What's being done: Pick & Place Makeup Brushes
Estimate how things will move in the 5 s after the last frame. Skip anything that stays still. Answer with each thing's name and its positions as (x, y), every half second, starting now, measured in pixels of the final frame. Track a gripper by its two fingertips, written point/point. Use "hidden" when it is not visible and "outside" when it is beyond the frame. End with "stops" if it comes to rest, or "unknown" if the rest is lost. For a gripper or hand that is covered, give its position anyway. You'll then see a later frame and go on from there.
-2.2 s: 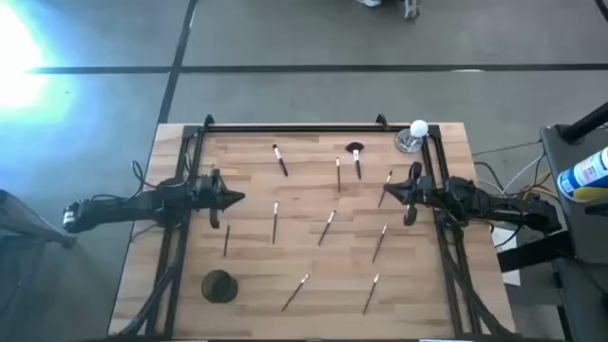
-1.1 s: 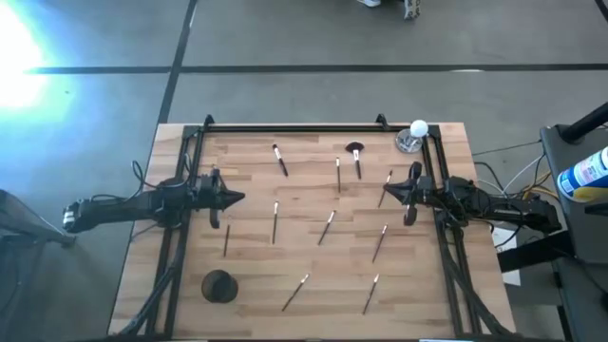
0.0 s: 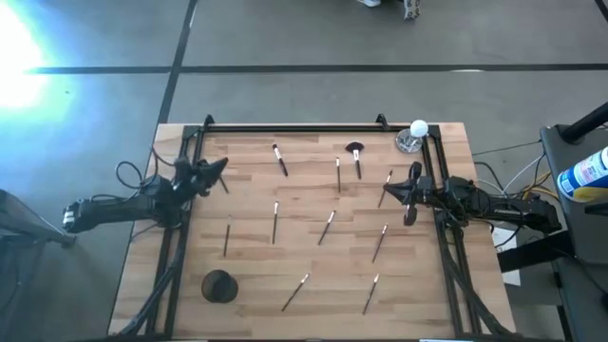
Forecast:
fan makeup brush: (356, 158) (356, 158) (356, 158) (356, 158) (356, 158) (356, 158) (356, 157) (346, 147) (331, 141) (313, 142) (297, 143)
robot's left gripper: (233, 162)/(233, 162) (235, 162)/(235, 162) (247, 178)/(247, 178) (245, 176)/(245, 176) (244, 175)/(244, 175) (244, 175)/(244, 175) (243, 174)/(243, 174) (237, 164)/(237, 164) (244, 154)/(244, 154) (280, 145)/(282, 148) (295, 137)/(297, 141)
robot's right gripper: (383, 187)/(383, 187) (384, 186)/(384, 186) (407, 150)/(407, 150) (380, 155)/(380, 155) (354, 153)/(354, 153) (353, 150)/(363, 149) (350, 150)/(358, 148) (349, 136)/(349, 136) (318, 120)/(318, 120) (300, 122)/(300, 122) (296, 127)/(296, 126)

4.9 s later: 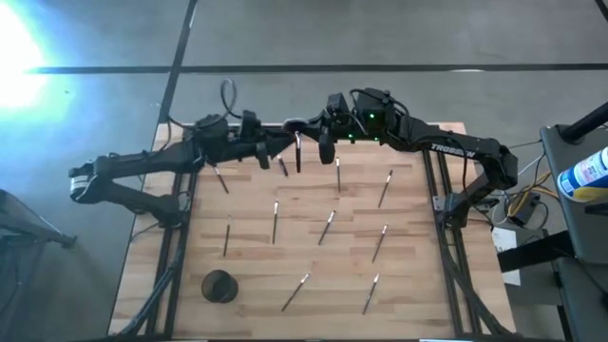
fan makeup brush: (297, 143) (296, 146) (294, 150) (266, 171) (235, 236) (231, 253) (228, 264) (226, 267) stops
robot's left gripper: (294, 136)/(296, 140) (304, 136)/(305, 141) (300, 142)/(300, 143) (274, 169)/(275, 171) (242, 235)/(243, 236) (234, 259)/(235, 260) (234, 260)/(237, 263) (231, 259)/(234, 262) (228, 209)/(229, 211) (255, 191)/(255, 191) (271, 187)/(271, 187)
robot's right gripper: (296, 127)/(296, 126) (295, 130)/(295, 130) (297, 125)/(298, 121) (327, 115)/(327, 115) (333, 125)/(333, 125) (331, 119)/(331, 119) (332, 117)/(332, 117) (331, 115)/(331, 115) (334, 122)/(334, 122) (339, 139)/(339, 139) (355, 137)/(355, 137)

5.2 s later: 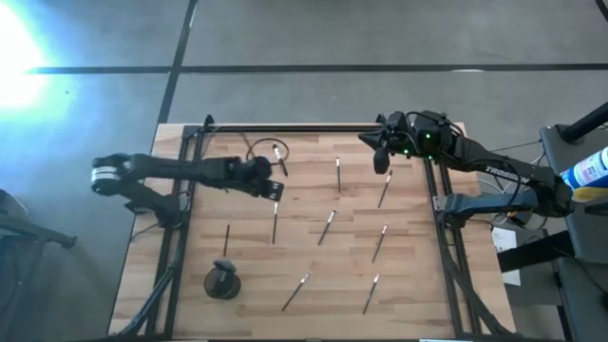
thin makeup brush: (275, 222) (275, 222) (275, 222) (273, 220) (261, 221) (234, 239) (230, 248) (226, 258) (223, 267) (222, 273) (222, 275)
robot's left gripper: (272, 190)/(274, 191) (273, 197)/(280, 198) (274, 200)/(279, 200) (272, 200)/(272, 200) (273, 182)/(273, 182) (260, 201)/(260, 201) (244, 231)/(244, 231) (234, 253)/(234, 253) (238, 261)/(238, 261) (237, 269)/(237, 269) (236, 268)/(236, 268)
robot's right gripper: (358, 137)/(358, 137) (365, 139)/(365, 139) (371, 138)/(371, 138) (372, 137)/(372, 137) (373, 139)/(373, 139) (373, 138)/(373, 138) (373, 130)/(373, 130) (373, 124)/(373, 124) stops

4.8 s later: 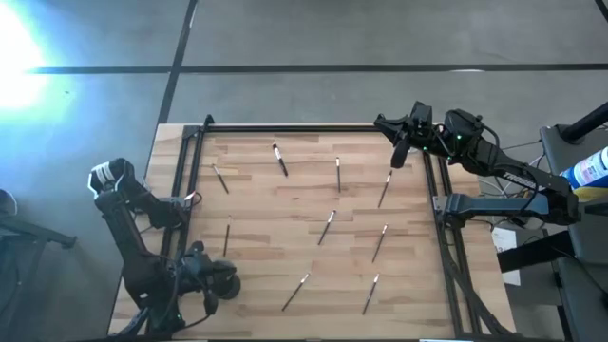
thin makeup brush: (385, 189) (385, 189) (385, 189) (385, 189) (385, 189) (385, 189) (386, 188) (385, 187) (375, 176) (349, 154) (321, 151)
robot's left gripper: (236, 271)/(236, 271) (238, 264)/(238, 266) (234, 255)/(236, 260) (267, 222)/(267, 222) (286, 182)/(286, 182) (275, 178)/(275, 178) (275, 181)/(275, 181) (275, 181)/(275, 181) (281, 171)/(282, 172) (296, 152)/(297, 155) (312, 142)/(313, 146)
robot's right gripper: (374, 123)/(374, 123) (374, 123)/(374, 123) (373, 128)/(373, 128) (370, 157)/(370, 157) (378, 169)/(378, 169) (389, 182)/(392, 183) (387, 174)/(394, 176) (388, 173)/(388, 173) (375, 155)/(375, 155) (353, 130)/(353, 130) (319, 129)/(319, 129)

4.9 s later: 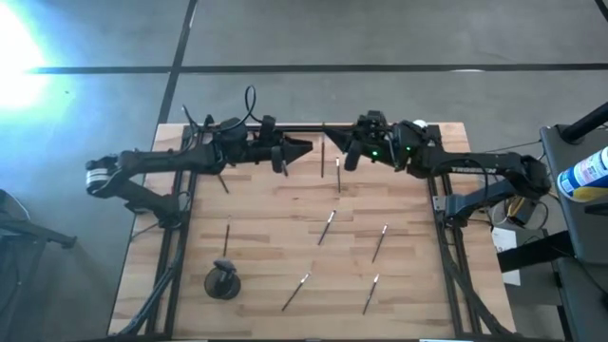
thin makeup brush: (323, 151) (311, 151) (301, 153) (277, 189) (251, 232) (239, 248) (226, 265) (222, 273) stops
robot's left gripper: (312, 143)/(312, 147) (312, 139)/(312, 143) (308, 140)/(308, 140) (279, 179)/(279, 179) (244, 240)/(244, 241) (227, 256)/(227, 257) (233, 273)/(233, 273) (231, 276)/(231, 278) (228, 279)/(227, 284) (233, 272)/(232, 272) (281, 226)/(281, 226)
robot's right gripper: (323, 128)/(323, 128) (307, 130)/(307, 130) (313, 131)/(314, 129) (330, 135)/(331, 134) (328, 148)/(328, 148) (329, 150)/(329, 150) (329, 149)/(329, 149) (329, 149)/(329, 149) (329, 149)/(329, 149) (329, 170)/(329, 169) (356, 178)/(356, 177)

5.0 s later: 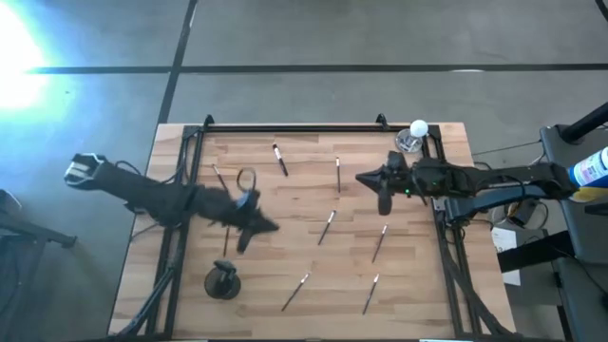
robot's left gripper: (281, 226)/(281, 226) (290, 193)/(290, 193) (274, 186)/(274, 186) (274, 187)/(274, 187) (274, 188)/(274, 188) (274, 188)/(274, 188) stops
robot's right gripper: (356, 178)/(356, 177) (362, 185)/(362, 185) (362, 211)/(362, 211) (364, 232)/(371, 233) (383, 226)/(391, 228) (382, 226)/(388, 228) (382, 225)/(385, 225) (380, 223)/(382, 223) (374, 214)/(374, 214) (375, 216)/(380, 217) (372, 220)/(376, 220)

